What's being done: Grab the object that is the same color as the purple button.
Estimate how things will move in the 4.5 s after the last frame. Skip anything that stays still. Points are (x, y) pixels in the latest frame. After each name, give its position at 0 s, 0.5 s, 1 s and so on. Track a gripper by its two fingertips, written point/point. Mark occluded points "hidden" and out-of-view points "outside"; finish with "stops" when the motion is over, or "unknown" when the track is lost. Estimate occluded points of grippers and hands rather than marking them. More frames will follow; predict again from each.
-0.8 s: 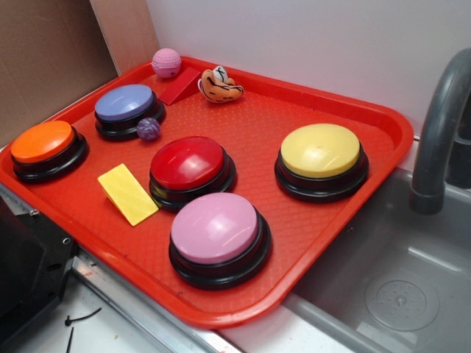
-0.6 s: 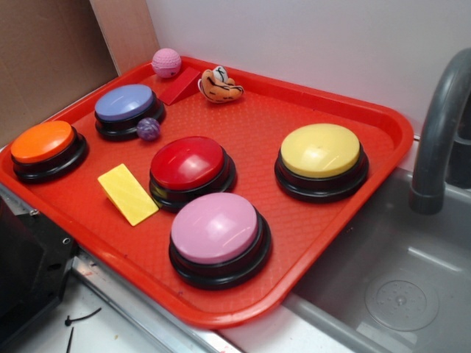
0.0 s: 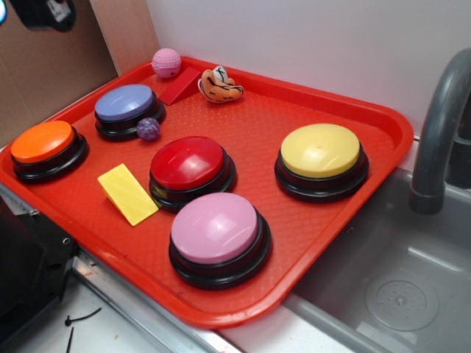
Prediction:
small purple marbled ball: (149, 129) (149, 129) (149, 129) (149, 129) (149, 129) (151, 123) (150, 84) (150, 34) (191, 113) (220, 102)
robot's right gripper: outside/(56, 22) (47, 72)/(111, 56) (98, 113)/(149, 87) (123, 137)/(171, 113) (137, 143)/(177, 123) (144, 143)/(176, 129) (146, 102)/(181, 96) (137, 19)/(172, 18) outside outside

